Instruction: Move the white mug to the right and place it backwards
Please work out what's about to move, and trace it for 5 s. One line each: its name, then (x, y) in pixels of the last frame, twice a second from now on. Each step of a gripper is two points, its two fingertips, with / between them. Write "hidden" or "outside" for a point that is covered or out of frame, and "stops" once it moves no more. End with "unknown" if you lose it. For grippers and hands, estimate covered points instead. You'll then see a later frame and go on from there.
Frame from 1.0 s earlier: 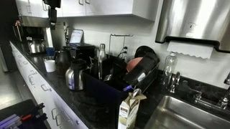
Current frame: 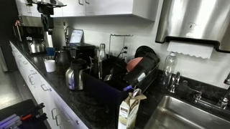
white mug: (50, 66) (50, 66) (50, 66) (50, 66) (50, 66) (50, 66) (50, 66) (50, 66) (50, 65) (50, 63) (53, 53)
gripper: (51, 34)/(47, 31) (45, 36)/(40, 33) (38, 45)/(32, 42) (39, 46)/(32, 42) (39, 51)/(35, 47) (44, 60)/(42, 57) (48, 63)/(47, 60) (50, 66)/(49, 64) (49, 66)/(49, 65) (50, 64)/(50, 64) (53, 56)/(53, 56)

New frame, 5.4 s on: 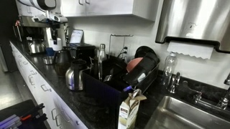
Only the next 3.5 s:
white mug: (56, 44) (67, 51) (74, 58) (75, 59) (76, 59) hidden hidden hidden
gripper: (56, 44)/(56, 44) (71, 49)/(71, 49) (73, 58)/(73, 58) (74, 58)/(74, 58) (77, 60)/(77, 60) (82, 65)/(82, 65) (80, 63)/(82, 61) (74, 60)/(80, 57)

